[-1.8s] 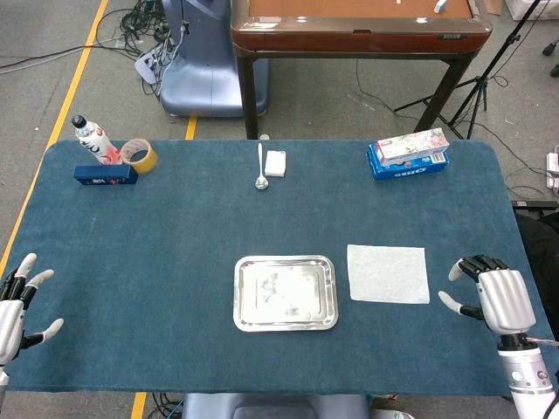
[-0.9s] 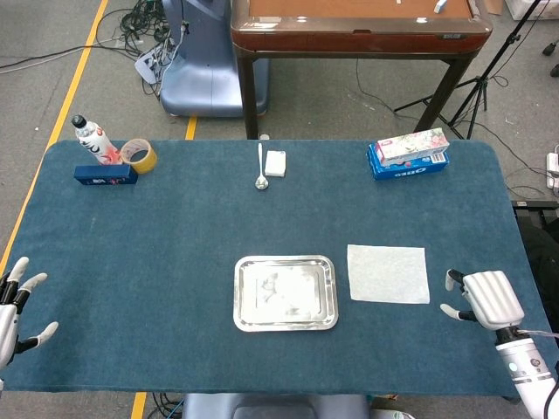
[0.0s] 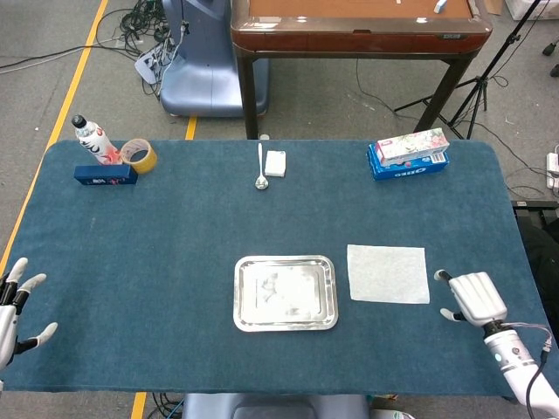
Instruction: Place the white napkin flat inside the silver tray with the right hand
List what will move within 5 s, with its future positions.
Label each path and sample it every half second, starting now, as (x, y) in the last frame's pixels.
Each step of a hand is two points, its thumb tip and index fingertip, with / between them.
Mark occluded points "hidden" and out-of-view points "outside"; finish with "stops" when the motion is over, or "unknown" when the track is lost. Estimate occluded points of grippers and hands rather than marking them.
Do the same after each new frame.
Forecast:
white napkin: (388, 274) (388, 274) (388, 274) (388, 274) (387, 274) (384, 271) (381, 269) (382, 269) (386, 268) (389, 264) (384, 263)
right robot hand: (442, 311)/(437, 278) (438, 306)/(432, 274) (429, 305)/(421, 270) (424, 306)/(417, 270) (421, 305)/(413, 269) (419, 300)/(412, 271) (418, 295)/(413, 275) (418, 290)/(416, 280) (422, 284)/(421, 278) (427, 276)/(427, 271) (422, 272)/(422, 266)

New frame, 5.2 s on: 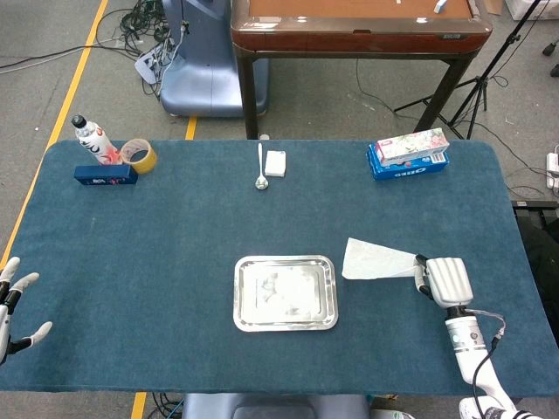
white napkin: (380, 263) (368, 259) (354, 256) (339, 258) (319, 272) (301, 287) (299, 295) (300, 297) (301, 302) (300, 300) (300, 297)
right robot hand: (418, 271)/(417, 265) (405, 268)/(404, 262) (384, 270)/(381, 263) (362, 276)/(357, 269) (343, 289)/(337, 280) (331, 297)/(325, 288) (328, 299)/(321, 291) (326, 299)/(318, 292) (327, 300)/(318, 294) (328, 294)/(320, 287) (325, 300)/(316, 290)

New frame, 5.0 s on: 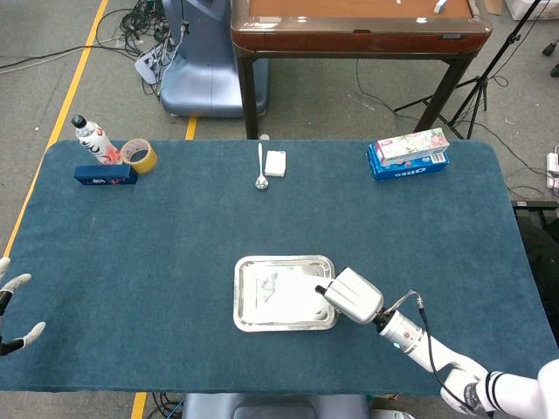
white napkin: (300, 297) (304, 293) (300, 293) (290, 291) (285, 292) (286, 292) stops
right robot hand: (325, 300)/(316, 290) (328, 312)/(309, 289) (325, 312)/(305, 286) (315, 311)/(296, 283) (309, 310)/(290, 282) (310, 311)/(290, 280) (321, 315)/(299, 279) (335, 317)/(310, 281) (339, 321)/(310, 282) (339, 323)/(308, 282) (335, 312)/(321, 299)

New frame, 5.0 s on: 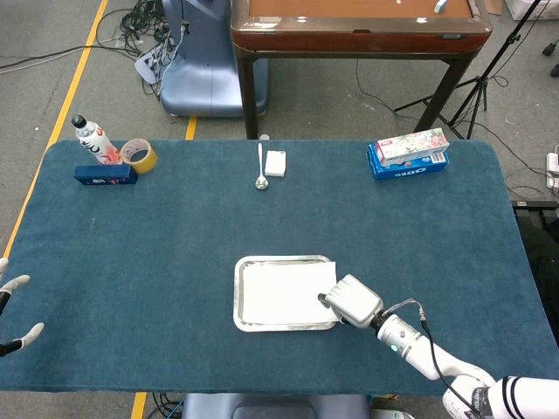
right robot hand: (335, 312)/(321, 299) (339, 311)/(321, 295) (334, 317)/(311, 298) (328, 319)/(307, 303) (324, 319)/(303, 302) (320, 319)/(299, 300) (316, 319)/(294, 300) (319, 319)/(296, 299) (329, 323)/(308, 303) (334, 326)/(313, 306) (334, 326)/(314, 308)

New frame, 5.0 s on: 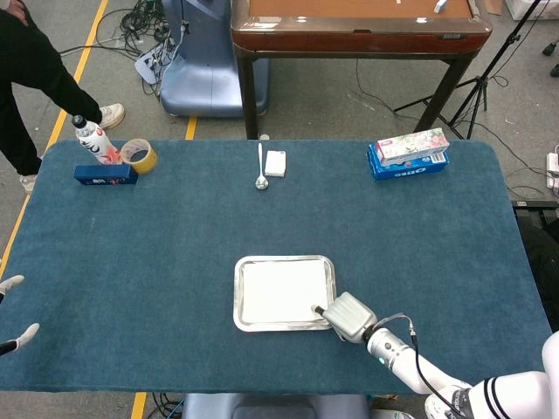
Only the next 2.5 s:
right robot hand: (334, 326)/(314, 308) (332, 328)/(312, 310) (330, 326)/(309, 307) (329, 319)/(307, 299) (357, 299)/(338, 272) (419, 293)/(414, 274)

